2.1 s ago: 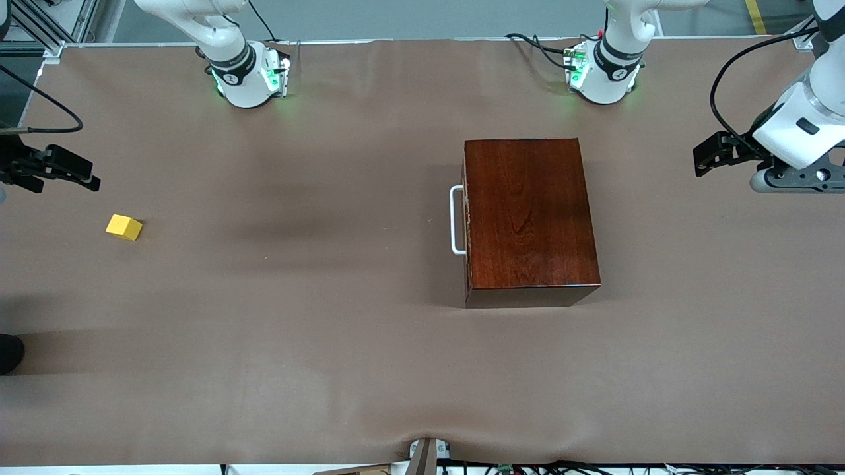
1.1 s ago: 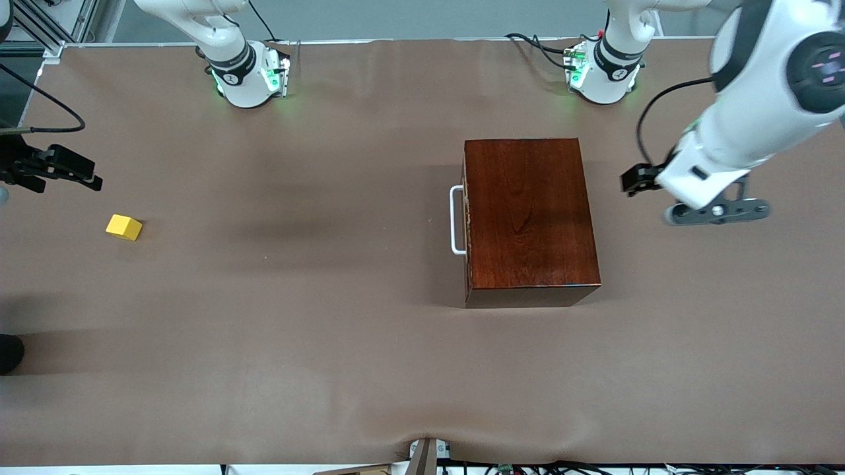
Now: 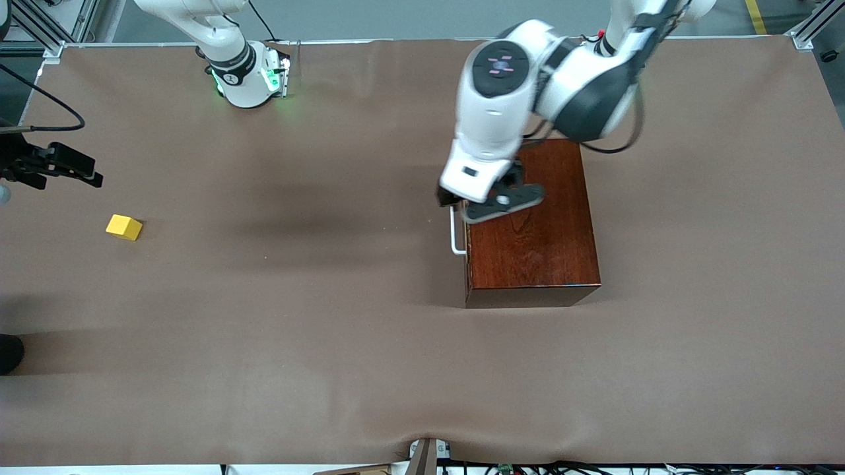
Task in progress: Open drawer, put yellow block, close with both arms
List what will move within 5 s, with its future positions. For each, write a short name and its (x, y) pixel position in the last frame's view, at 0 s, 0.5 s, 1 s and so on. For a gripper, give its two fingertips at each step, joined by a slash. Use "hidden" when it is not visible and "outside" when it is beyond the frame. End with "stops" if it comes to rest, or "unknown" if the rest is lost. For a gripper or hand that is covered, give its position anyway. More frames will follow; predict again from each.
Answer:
wooden drawer with white handle: (510, 222) (510, 222) (510, 222) (510, 222) (510, 222) (509, 222) (503, 222) (496, 223) (492, 223) (488, 223) (484, 223)
robot's left gripper: (454, 207)/(497, 194) (412, 208)/(451, 197) (414, 210)/(452, 206) (417, 214)/(454, 211) (418, 216)/(455, 212) (415, 220)/(452, 214) (411, 222)/(447, 216) (401, 222)/(438, 218) (396, 222)/(432, 218) (390, 222)/(427, 219) (389, 223)/(426, 220)

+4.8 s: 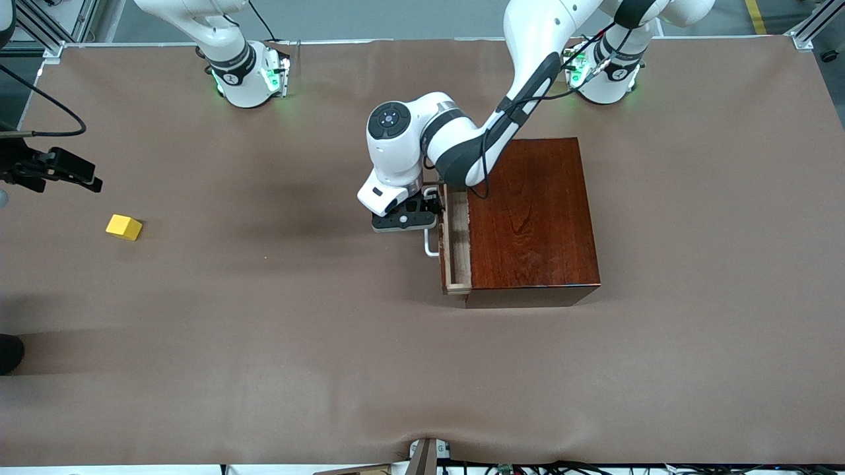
wooden drawer with white handle: (485, 223) (480, 223) (461, 224) (443, 224) (435, 223) stops
robot's left gripper: (389, 223)/(426, 220) (387, 223)/(424, 220) (364, 222)/(402, 220) (346, 217)/(384, 218) (337, 214)/(375, 217) (326, 214)/(366, 218) (374, 249)/(418, 245) (489, 319)/(528, 300) (596, 348)/(630, 322) (611, 345)/(647, 321) (604, 342)/(641, 319)
robot's right gripper: (45, 187)/(98, 187) (44, 183)/(96, 187) (38, 183)/(90, 187) (37, 183)/(89, 187) (36, 183)/(88, 187) (35, 183)/(87, 187) (3, 174)/(55, 182) outside (26, 200)/(65, 205) (82, 212)/(115, 217) (107, 220)/(136, 226)

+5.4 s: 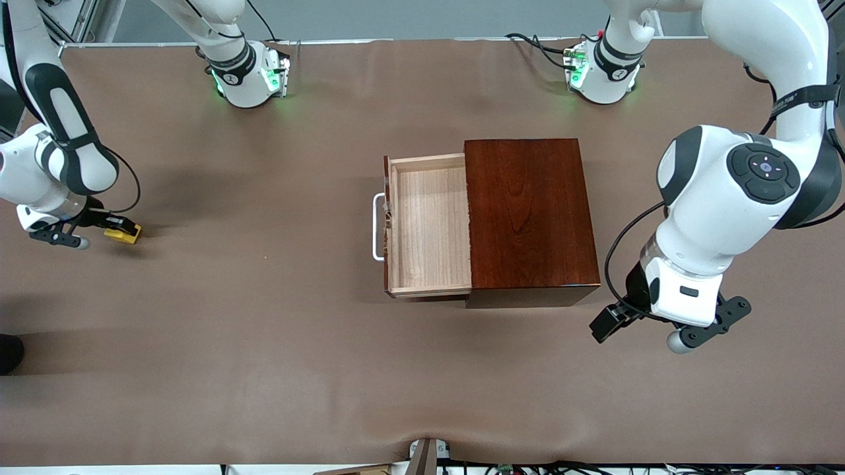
yellow block: (123, 231) (100, 219) (204, 203) (361, 211) (418, 239) (421, 254) stops
robot's left gripper: (599, 339)/(636, 317) (604, 339)/(642, 318) (597, 336)/(637, 316) (628, 308)/(677, 301) (669, 283)/(723, 281) (668, 281)/(722, 279) (667, 278)/(720, 277) (627, 264)/(679, 261) (540, 248)/(588, 238) (431, 220)/(468, 197) (379, 220)/(403, 192)
robot's right gripper: (114, 228)/(131, 232) (78, 226)/(101, 225) (184, 207)/(212, 206) (356, 199)/(383, 202) (418, 238)/(441, 242) (413, 253)/(436, 257) (410, 254)/(439, 258) (370, 223)/(414, 233) (237, 182)/(288, 190) (78, 174)/(132, 178) (38, 174)/(91, 180)

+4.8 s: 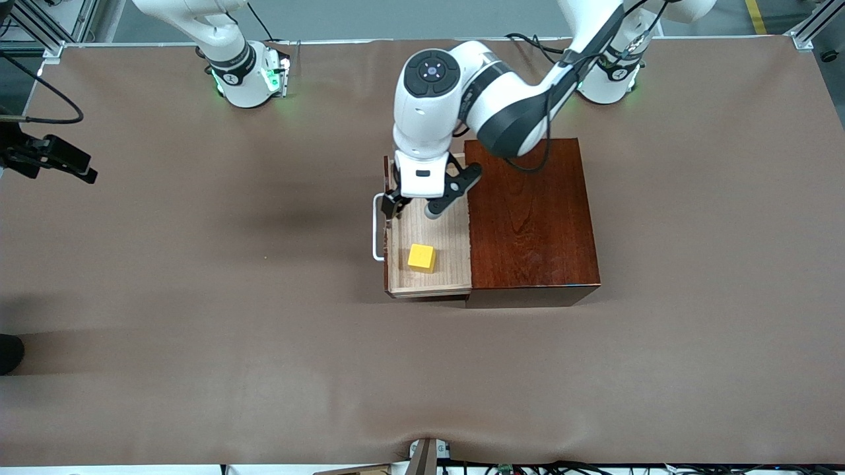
yellow block: (421, 257) (421, 257) (421, 257) (421, 257) (422, 257) (426, 256) (435, 256) (443, 256) (463, 253) hidden hidden
wooden drawer with white handle: (432, 226) (432, 226) (432, 226) (432, 226) (433, 225) (436, 224) (446, 224) (457, 224) (482, 223) (507, 222) (510, 222)
robot's left gripper: (398, 215)/(427, 188) (366, 227)/(382, 196) (368, 236)/(374, 202) (370, 239)/(375, 205) (376, 240)/(379, 206) (382, 239)/(383, 205) (393, 240)/(393, 205) (402, 238)/(403, 204) (430, 238)/(430, 203) (458, 245)/(456, 210) (465, 245)/(463, 209)

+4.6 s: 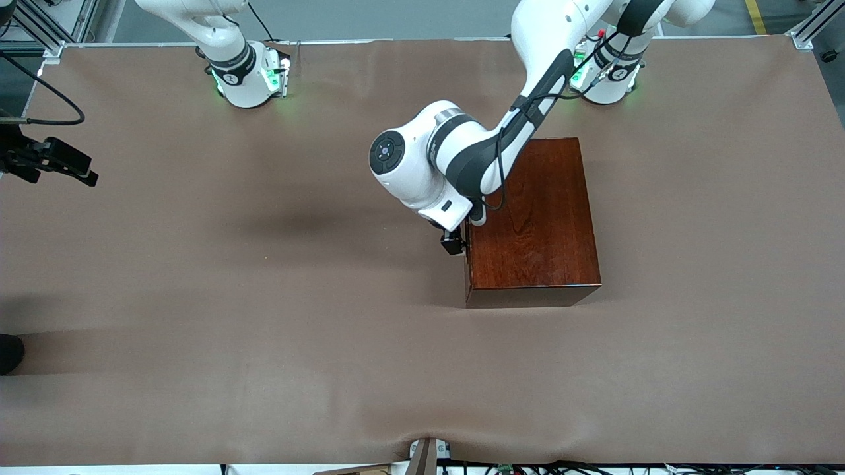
robot's left gripper: (463, 245)/(461, 210) (465, 244)/(463, 209) (461, 240)/(460, 205) (487, 249)/(485, 210) (596, 295)/(593, 248) (705, 294)/(710, 244) (737, 246)/(764, 207) (721, 199)/(769, 180) (716, 172)/(772, 166) (709, 157)/(765, 156) (708, 158)/(765, 158)

